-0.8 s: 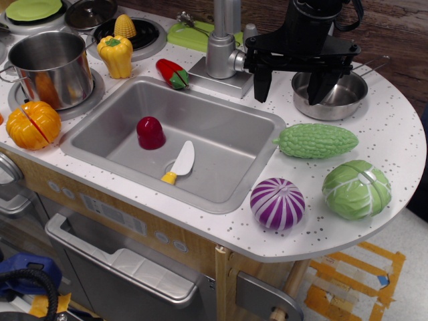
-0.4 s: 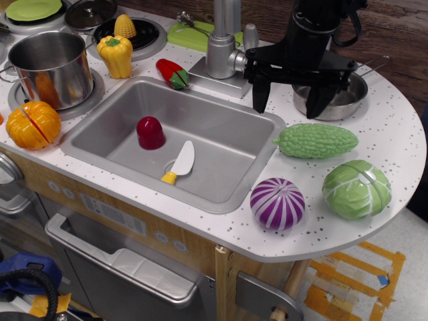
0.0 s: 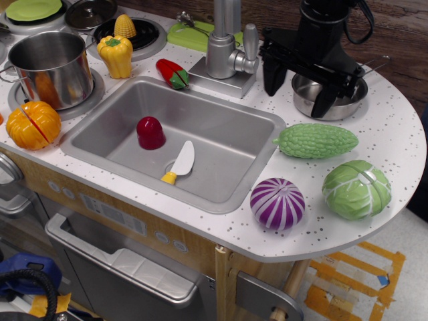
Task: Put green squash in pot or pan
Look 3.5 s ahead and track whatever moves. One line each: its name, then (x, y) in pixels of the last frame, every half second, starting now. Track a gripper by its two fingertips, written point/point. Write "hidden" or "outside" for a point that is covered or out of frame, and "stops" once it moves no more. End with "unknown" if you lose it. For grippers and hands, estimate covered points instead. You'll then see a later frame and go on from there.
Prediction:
green bumpy squash: (316, 140) (315, 140) (315, 139) (313, 139) (313, 139) (309, 137) (311, 86) (315, 35)
black robot gripper: (270, 95)/(316, 117) (296, 96)/(326, 126) (298, 112)/(325, 139) (304, 123)/(327, 149) (294, 132)/(321, 162) (284, 134)/(312, 165) (288, 86)/(316, 116) (294, 37)/(320, 68)

